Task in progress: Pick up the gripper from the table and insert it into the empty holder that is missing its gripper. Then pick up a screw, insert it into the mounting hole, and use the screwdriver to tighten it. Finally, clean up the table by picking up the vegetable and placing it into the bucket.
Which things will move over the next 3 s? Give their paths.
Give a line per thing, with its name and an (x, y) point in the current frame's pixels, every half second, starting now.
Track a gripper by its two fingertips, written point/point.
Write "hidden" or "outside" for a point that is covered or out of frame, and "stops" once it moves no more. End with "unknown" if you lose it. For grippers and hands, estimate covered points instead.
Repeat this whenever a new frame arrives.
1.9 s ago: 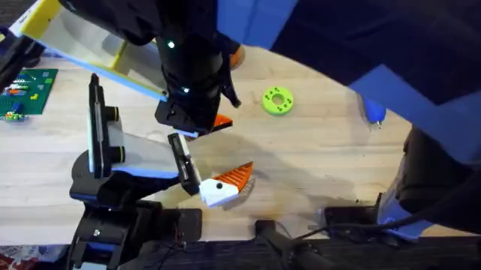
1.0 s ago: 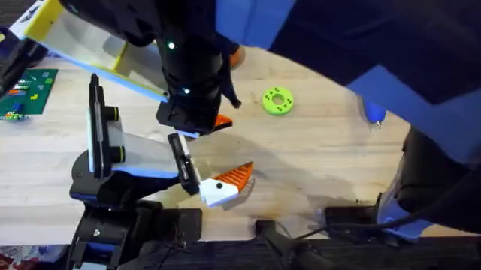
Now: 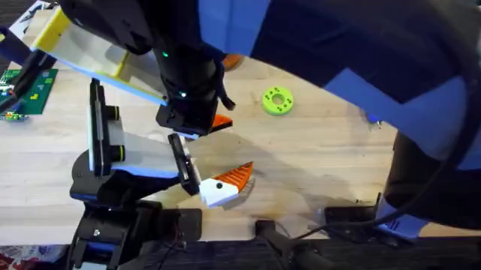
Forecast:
robot's left gripper: (236, 125)/(255, 164) (236, 125)/(255, 164) (237, 126)/(255, 164) (238, 129)/(254, 161) (245, 144)/(245, 144) stops
robot's right gripper: (200, 126)/(200, 126) (199, 128)/(201, 123) (198, 143)/(212, 98) (195, 141)/(210, 93) (235, 101)/(264, 55) (266, 113)/(295, 76) (275, 130)/(303, 95)

